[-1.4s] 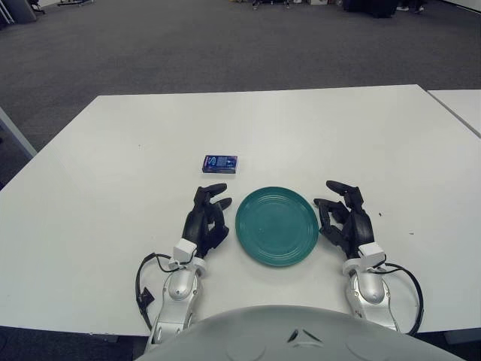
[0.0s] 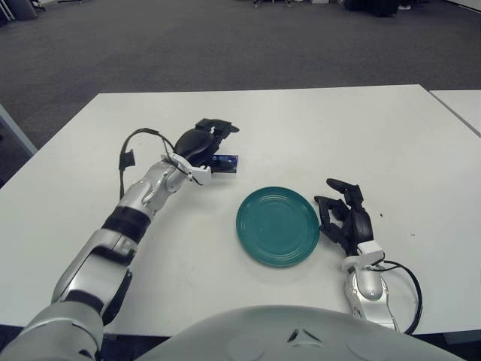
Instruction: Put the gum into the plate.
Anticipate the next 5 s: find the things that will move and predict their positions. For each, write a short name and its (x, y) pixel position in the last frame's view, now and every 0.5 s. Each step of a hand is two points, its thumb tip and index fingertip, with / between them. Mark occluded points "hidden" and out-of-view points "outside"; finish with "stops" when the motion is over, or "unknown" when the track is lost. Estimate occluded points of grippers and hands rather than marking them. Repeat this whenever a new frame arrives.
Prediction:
blue gum pack: (219, 164) (219, 164) (219, 164) (219, 162) (219, 161) (219, 161) (221, 162) (224, 155) (235, 152) (257, 174) (272, 199)
left robot hand: (219, 161)/(238, 130) (222, 170)/(234, 139) (225, 180)/(230, 148) (222, 177)/(231, 150) (219, 174)/(232, 151) (218, 174)/(234, 153) (219, 175)/(236, 154) (223, 169)/(239, 148) (238, 167)/(254, 146) (261, 191)/(281, 171) (274, 216)/(298, 201)

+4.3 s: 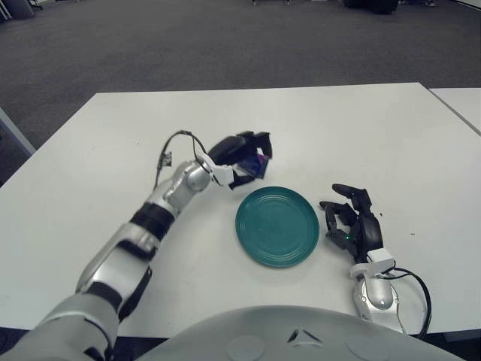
blue gum pack: (249, 162) (271, 192) (273, 210) (275, 228) (277, 230) (278, 229) (283, 232) (296, 241) stops
left robot hand: (253, 178)/(270, 157) (274, 210)/(298, 191) (274, 226)/(298, 217) (274, 241)/(298, 242) (275, 245)/(305, 239) (275, 245)/(314, 228) (278, 250)/(328, 217) (274, 258)/(324, 210) (274, 250)/(319, 200) (273, 206)/(284, 154) (236, 186)/(238, 170)
right robot hand: (320, 203)/(333, 186) (321, 203)/(334, 187) (323, 201)/(334, 186) (324, 200)/(335, 185) (325, 198)/(335, 185) (326, 196)/(335, 184) (326, 194)/(334, 183) (328, 193)/(332, 183) (326, 193)/(333, 183) (322, 199)/(334, 183) (323, 209)/(334, 185)

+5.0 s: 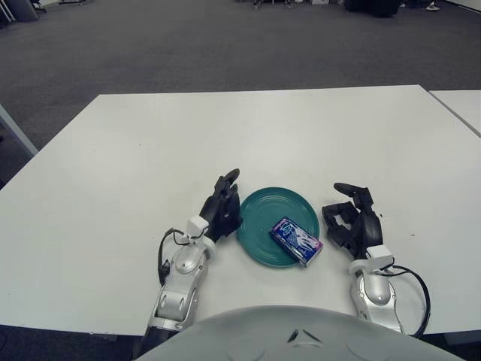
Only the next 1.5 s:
left robot hand: (236, 186)/(238, 170) (232, 192)/(231, 176) (228, 197)/(224, 183) (224, 203)/(216, 190)

